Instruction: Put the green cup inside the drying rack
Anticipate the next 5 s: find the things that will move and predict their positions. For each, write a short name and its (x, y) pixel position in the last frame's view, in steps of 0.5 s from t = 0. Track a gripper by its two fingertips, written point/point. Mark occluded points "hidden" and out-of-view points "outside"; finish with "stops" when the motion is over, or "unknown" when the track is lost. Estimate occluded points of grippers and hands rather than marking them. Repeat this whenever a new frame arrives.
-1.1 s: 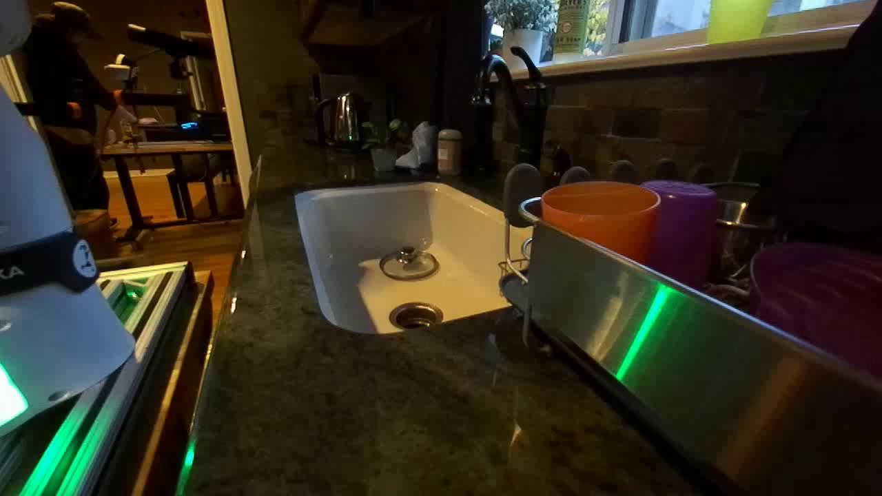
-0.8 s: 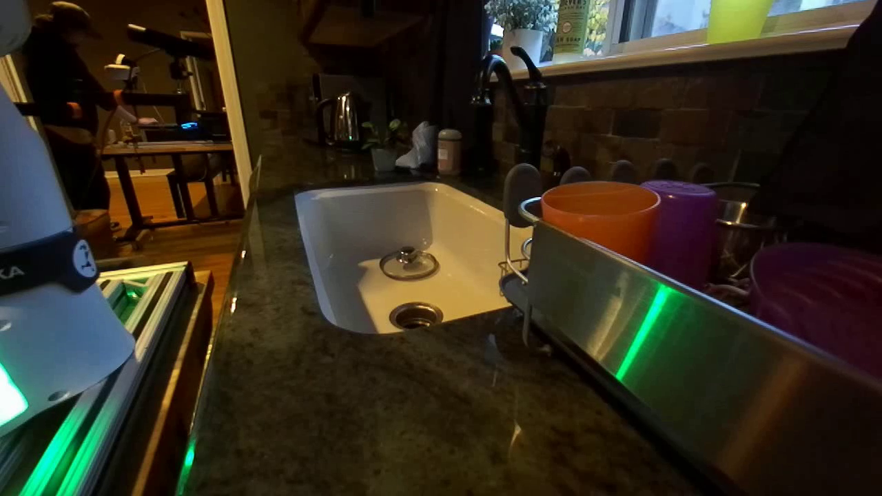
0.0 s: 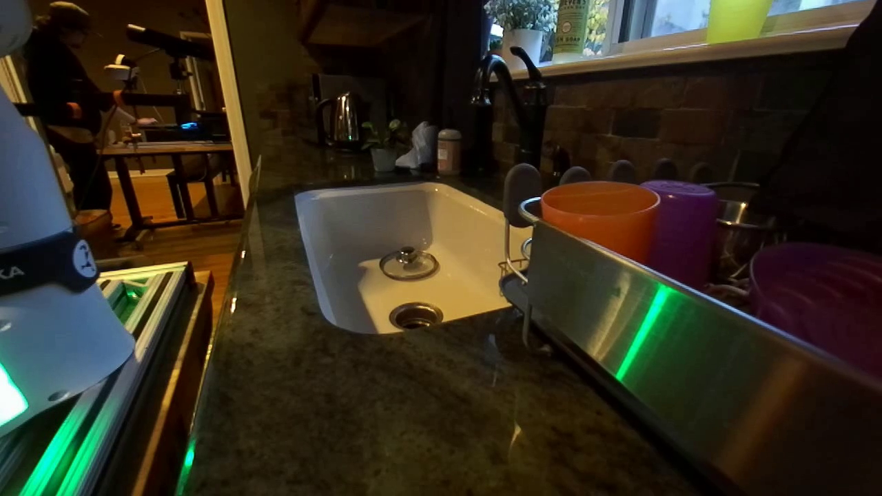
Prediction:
green plastic cup: (740, 8) (740, 8) (740, 8) (740, 8) (740, 8) (740, 8) (740, 8) (740, 8) (740, 8) (732, 7) (689, 1)

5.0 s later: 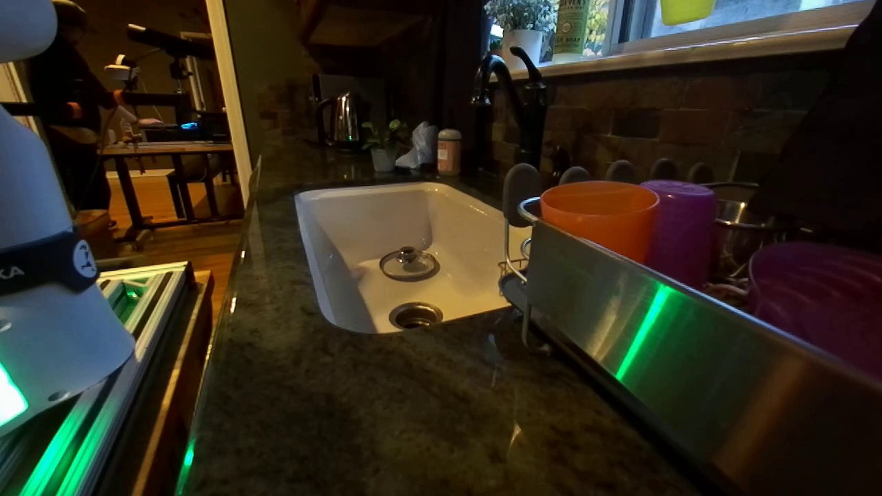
green plastic cup: (689, 1) (695, 3) (701, 4) (811, 13) hidden (758, 62) (760, 102) (762, 153) (728, 206) (734, 235) (783, 295)
black robot gripper: outside outside outside outside outside outside outside (679, 114)/(699, 117) (647, 156)/(667, 158) (631, 180)/(677, 183) outside

